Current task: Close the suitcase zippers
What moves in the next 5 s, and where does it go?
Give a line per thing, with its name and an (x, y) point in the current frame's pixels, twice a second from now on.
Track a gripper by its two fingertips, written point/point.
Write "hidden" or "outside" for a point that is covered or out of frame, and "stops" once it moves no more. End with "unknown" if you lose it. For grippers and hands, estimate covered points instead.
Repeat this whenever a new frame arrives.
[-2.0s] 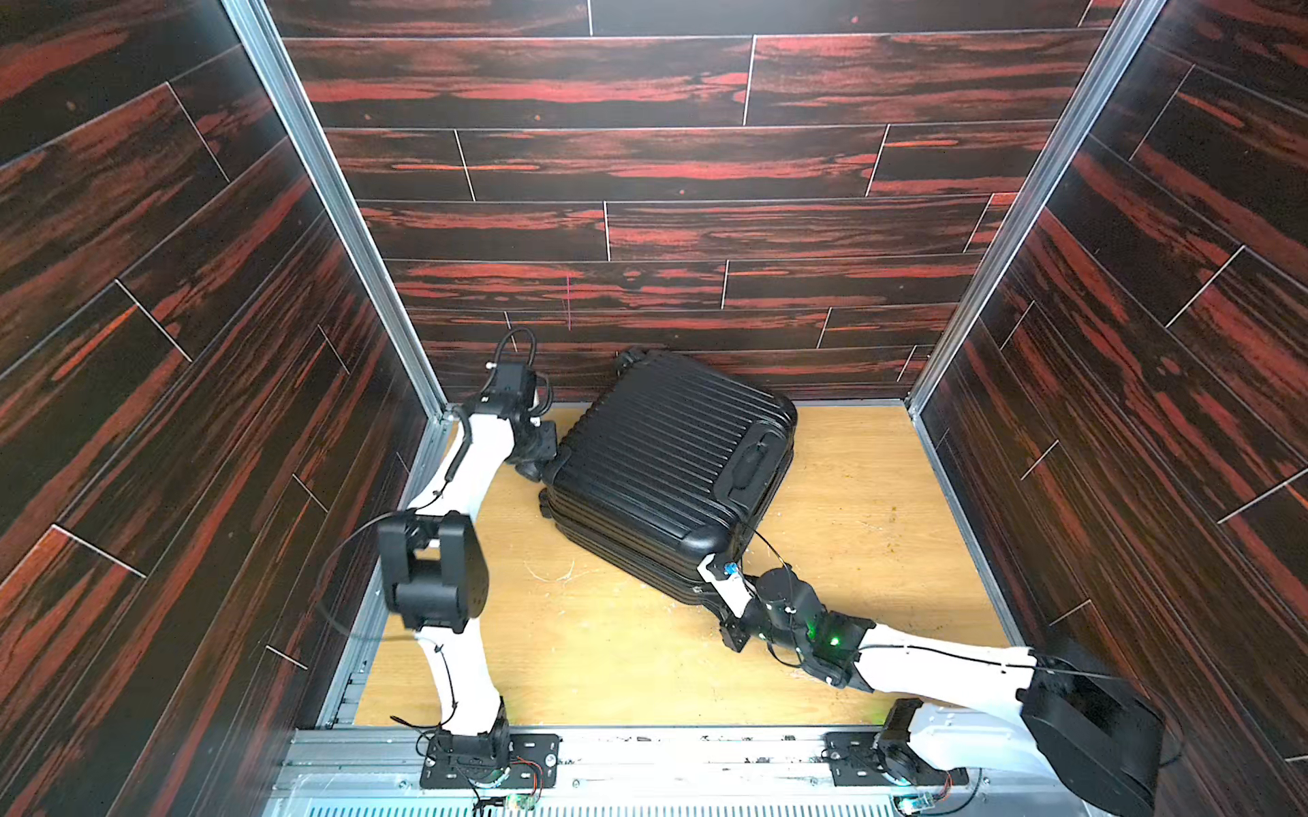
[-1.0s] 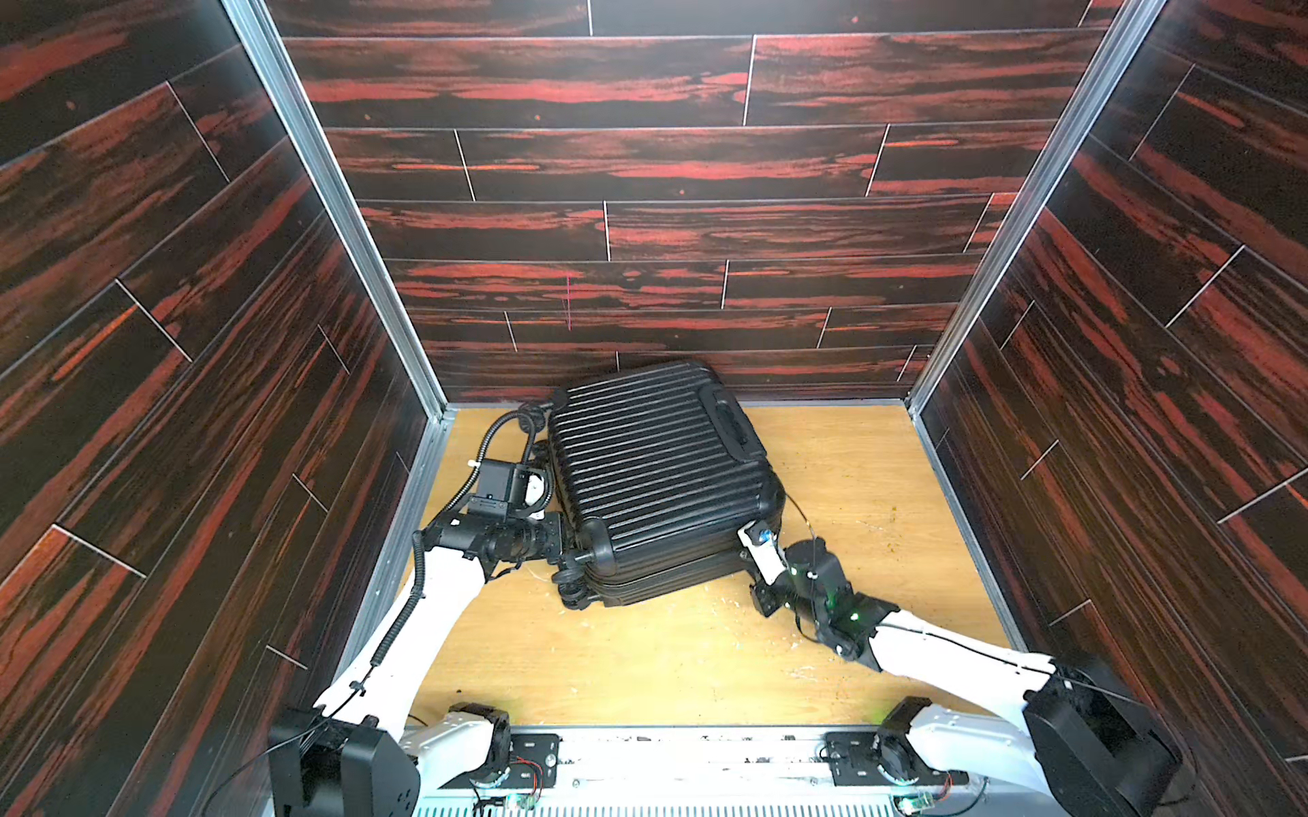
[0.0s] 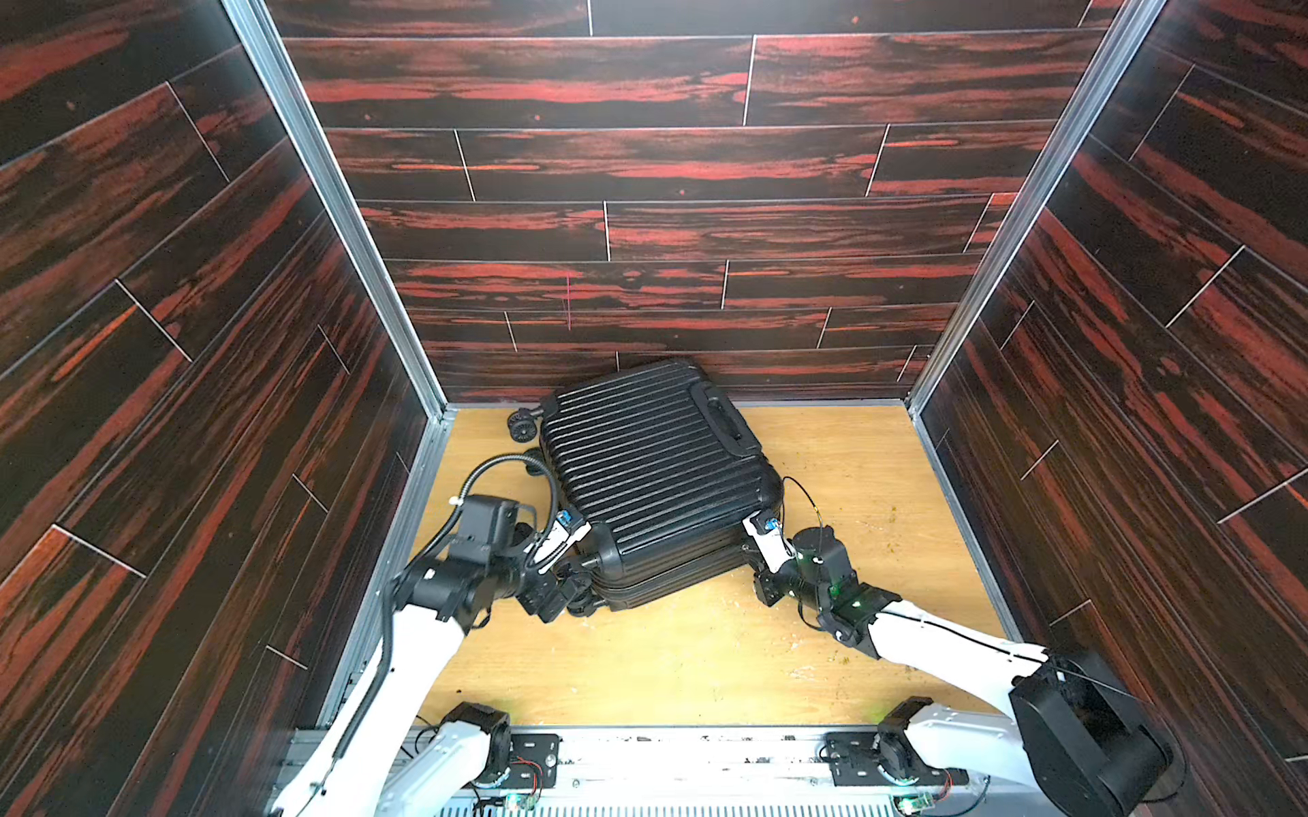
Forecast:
left gripper: (570, 611)/(587, 588) (572, 613)/(591, 590) (576, 611)/(595, 590) (601, 619)/(615, 596) (622, 619)/(634, 595) (638, 614)/(650, 591) (649, 607)/(662, 583) (660, 602)/(672, 577) (652, 582)/(663, 559) (599, 535)/(605, 514) (527, 492)/(527, 468)
right gripper: (746, 551)/(752, 547) (746, 551)/(752, 547) (744, 551)/(750, 547) (739, 549)/(745, 545) (731, 542)/(737, 538) (718, 547)/(725, 543) (703, 563)/(709, 559) (696, 573)/(702, 569) stops

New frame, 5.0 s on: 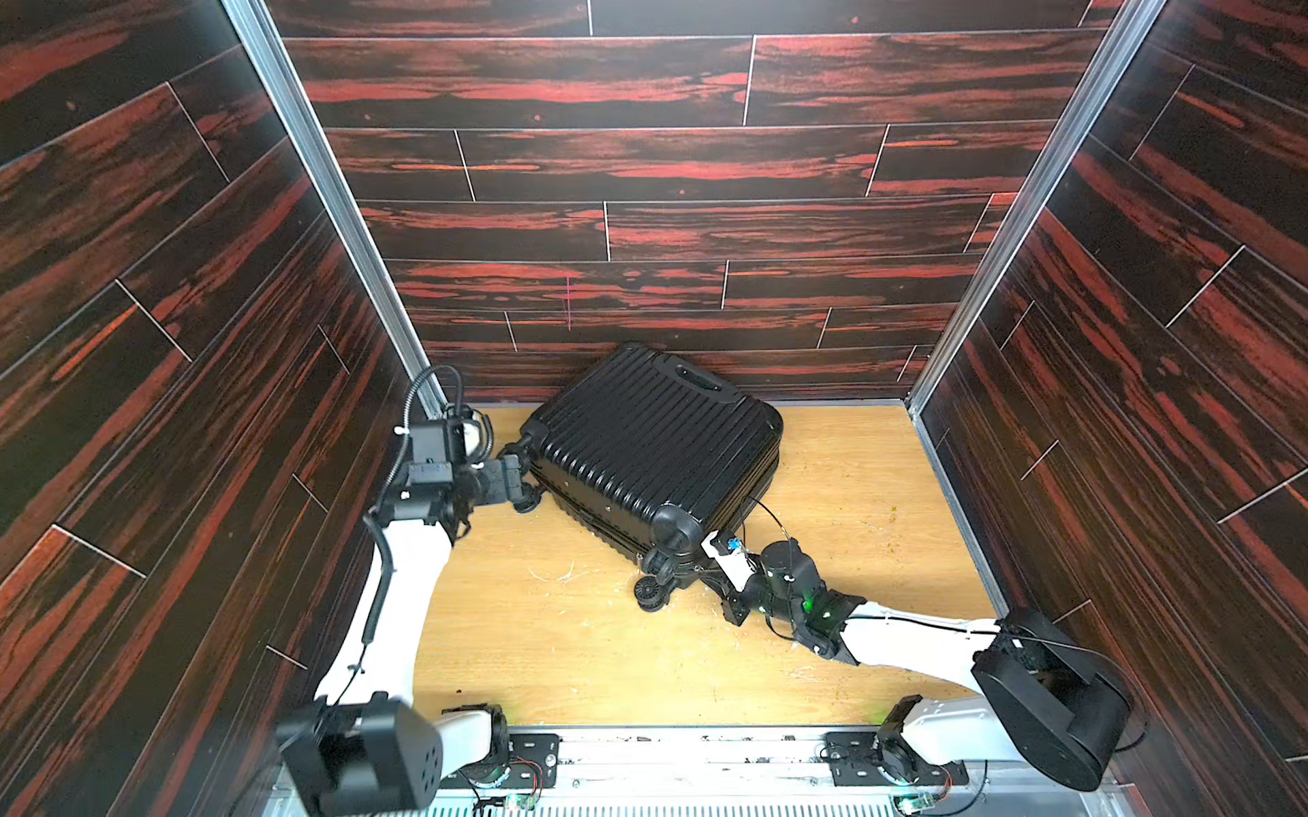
black hard-shell suitcase: (648, 460) (648, 460) (648, 460) (643, 460) (630, 462) stops
left gripper: (527, 492)/(527, 468) (528, 481)/(529, 459) (530, 484)/(533, 463) (530, 496)/(534, 475) (528, 525)/(530, 502) (525, 554)/(526, 529) (599, 531)/(610, 512) (656, 511)/(675, 497) (662, 519)/(681, 505) (667, 525)/(688, 513) (674, 529)/(694, 517)
right gripper: (697, 576)/(703, 572) (697, 575)/(703, 571) (698, 573)/(704, 569) (704, 567)/(710, 562) (718, 551)/(723, 546) (733, 536)/(737, 530) stops

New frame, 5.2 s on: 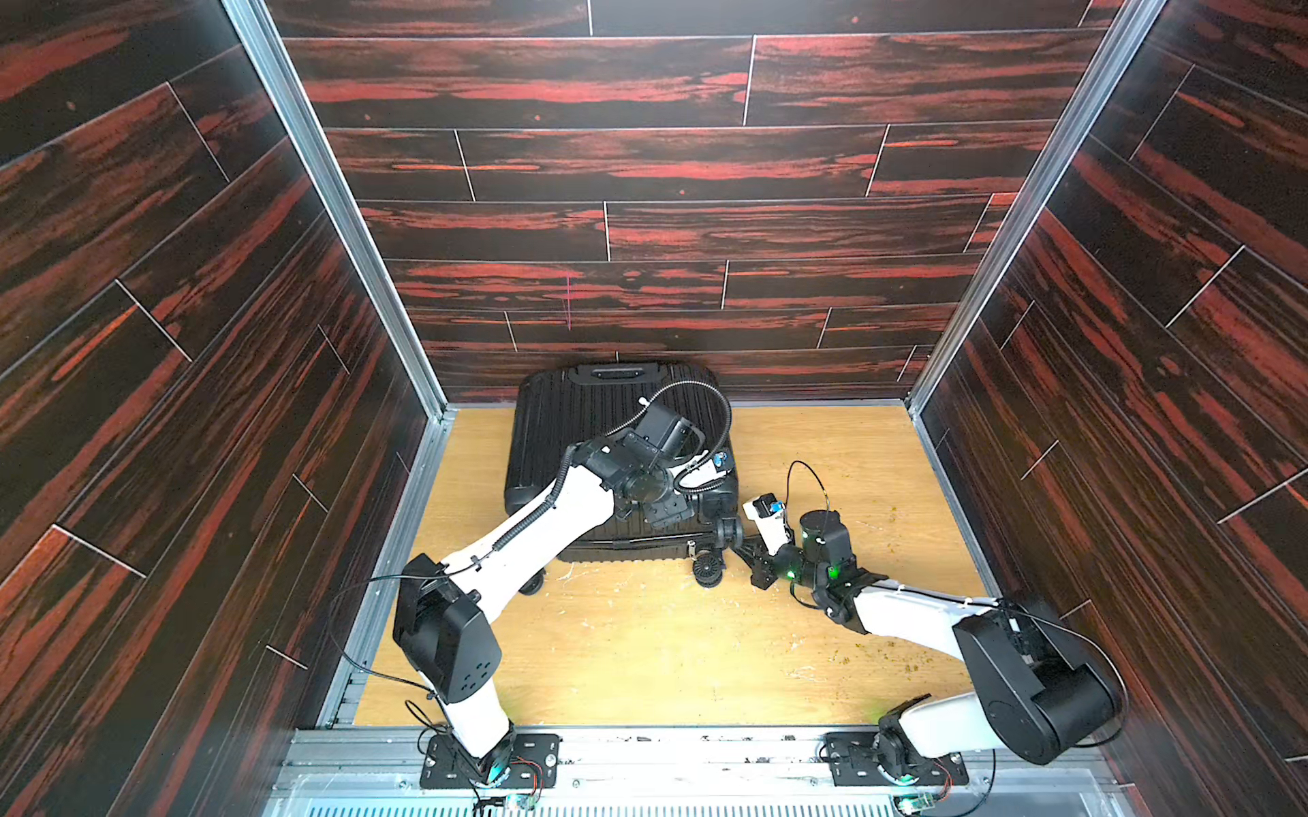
left gripper: (676, 531)/(697, 519) (687, 528)/(707, 516) (639, 533)/(659, 519) (577, 542)/(597, 524) (538, 563)/(559, 548) (535, 578)/(556, 566) (533, 572)/(553, 560) (533, 573)/(553, 560) (538, 575)/(557, 560) (543, 578)/(561, 564) (549, 578)/(568, 564)

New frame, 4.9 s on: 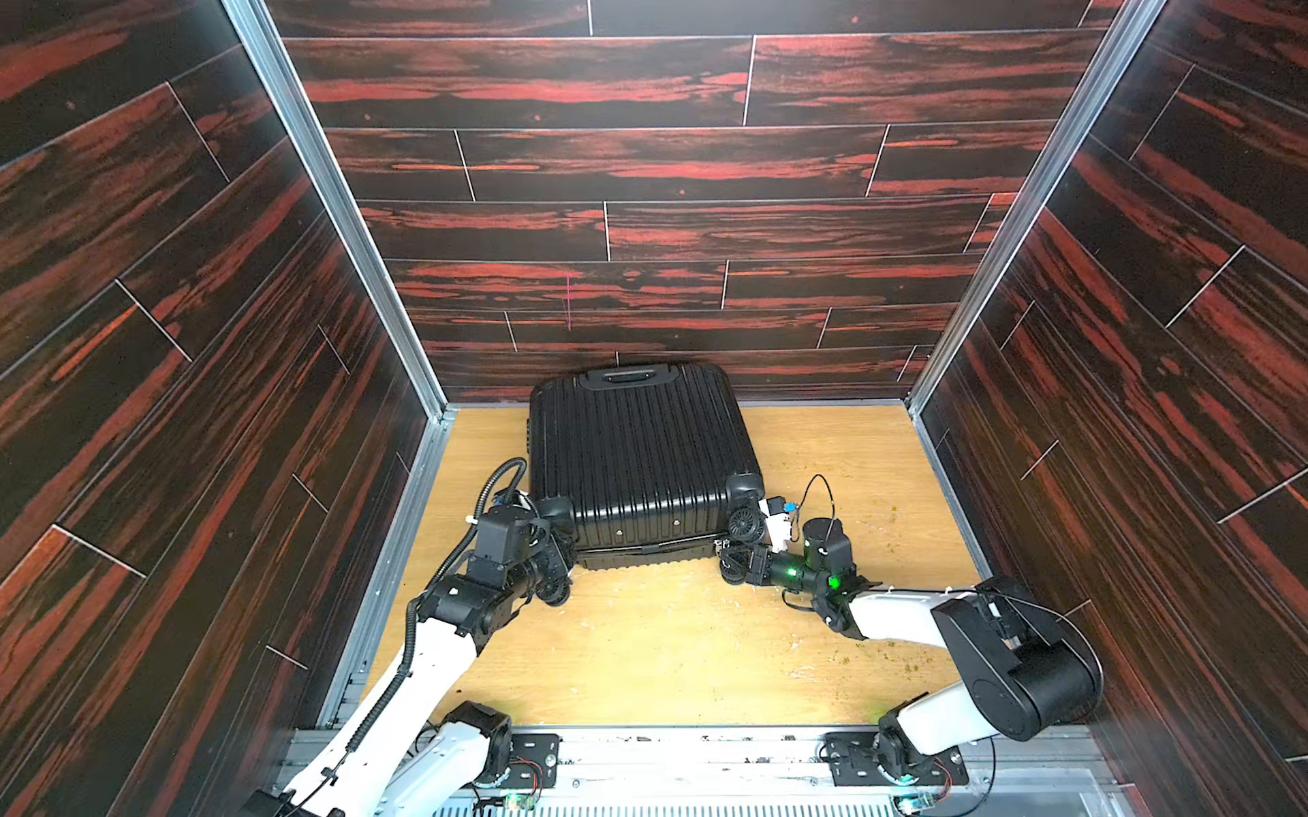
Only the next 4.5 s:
left gripper: (548, 580)/(566, 566) (556, 572)/(574, 556) (556, 574)/(574, 557) (533, 560)/(551, 544) (488, 546)/(505, 530) (435, 568)/(455, 554) (492, 550)/(504, 525) (500, 532)/(515, 518) (493, 514)/(515, 517) (497, 504)/(519, 509)
right gripper: (723, 556)/(728, 549) (728, 549)/(732, 543) (735, 556)/(740, 548) (756, 557)/(762, 546) (796, 546)/(803, 528) (849, 536)/(859, 506) (856, 545)/(864, 510) (853, 542)/(861, 506) (848, 534)/(857, 499) (842, 533)/(850, 498)

